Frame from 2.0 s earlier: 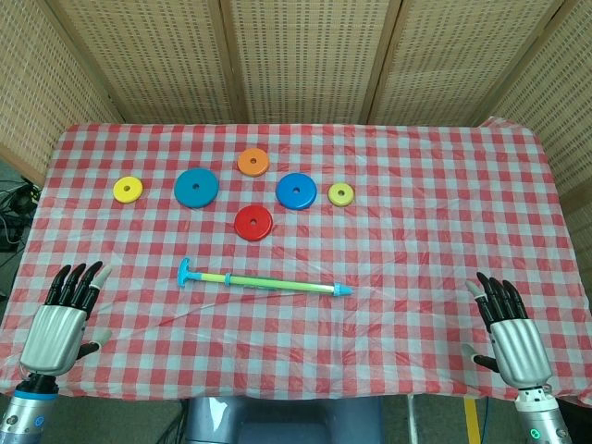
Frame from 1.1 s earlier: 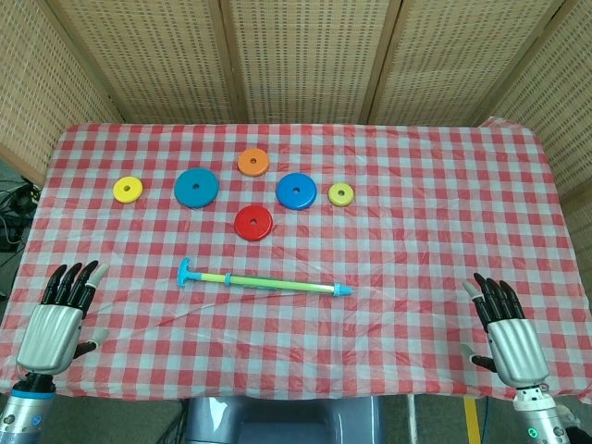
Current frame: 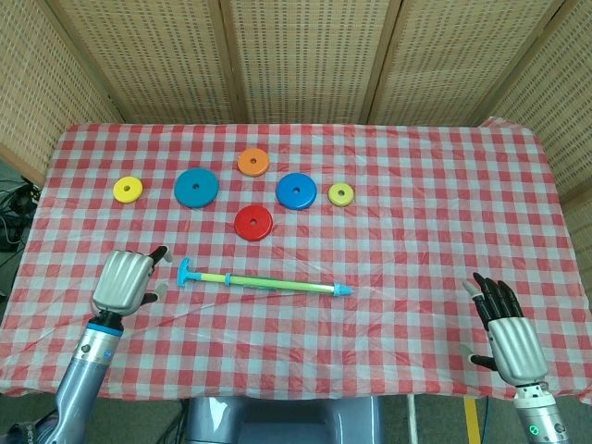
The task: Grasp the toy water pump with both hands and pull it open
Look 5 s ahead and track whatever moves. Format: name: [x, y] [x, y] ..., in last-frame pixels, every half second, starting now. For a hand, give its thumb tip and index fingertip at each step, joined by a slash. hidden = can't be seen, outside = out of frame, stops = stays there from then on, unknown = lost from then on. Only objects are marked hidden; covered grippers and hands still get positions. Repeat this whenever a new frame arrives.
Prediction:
green and blue toy water pump: [265, 282] [265, 282] [265, 282] [265, 282] [265, 282] [266, 288] [266, 273] [264, 262] [271, 250] [284, 250] [283, 254]
left robot hand: [166, 285]/[170, 259] [200, 280]/[203, 264] [203, 282]/[206, 264] [207, 286]/[212, 268] [208, 287]/[214, 269] [212, 288]/[216, 273] [203, 275]/[207, 258] [200, 264]/[204, 247] [207, 253]/[211, 237] [220, 251]/[223, 236] [218, 256]/[222, 240]
right robot hand: [461, 346]/[463, 281] [462, 346]/[465, 281] [463, 346]/[467, 280] [463, 345]/[469, 280] [463, 345]/[469, 279] [463, 344]/[469, 279] [452, 347]/[453, 281] [416, 336]/[408, 273] [376, 308]/[363, 247] [360, 291]/[351, 243] [356, 295]/[344, 258]

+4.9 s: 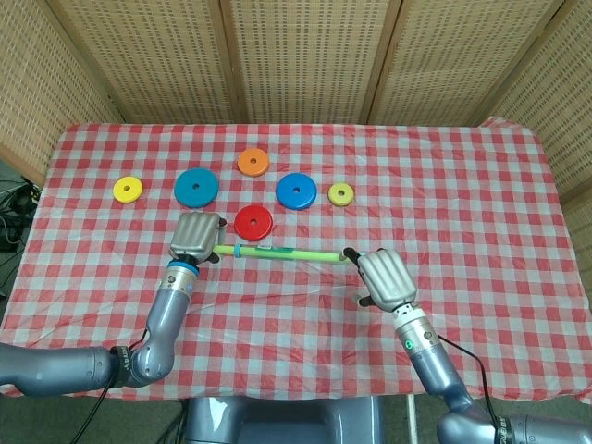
green and blue toy water pump: [283, 253] [284, 258] [283, 262] [282, 263] [284, 262] [288, 256] [295, 251] [299, 251] [301, 251] [301, 252] [290, 256]
left robot hand: [218, 255]/[222, 240] [219, 258]/[223, 242] [218, 260]/[223, 244] [215, 261]/[220, 245] [213, 261]/[217, 244] [203, 258]/[207, 241] [192, 256]/[195, 240] [185, 254]/[187, 239] [183, 255]/[186, 239] [181, 259]/[185, 238] [178, 276]/[186, 227]
right robot hand: [356, 297]/[343, 258] [356, 289]/[345, 258] [355, 283]/[348, 260] [356, 280]/[351, 263] [363, 276]/[360, 261] [382, 269]/[380, 254] [407, 262]/[407, 245] [424, 262]/[425, 244] [429, 262]/[429, 245] [433, 264]/[434, 242] [435, 277]/[437, 226]

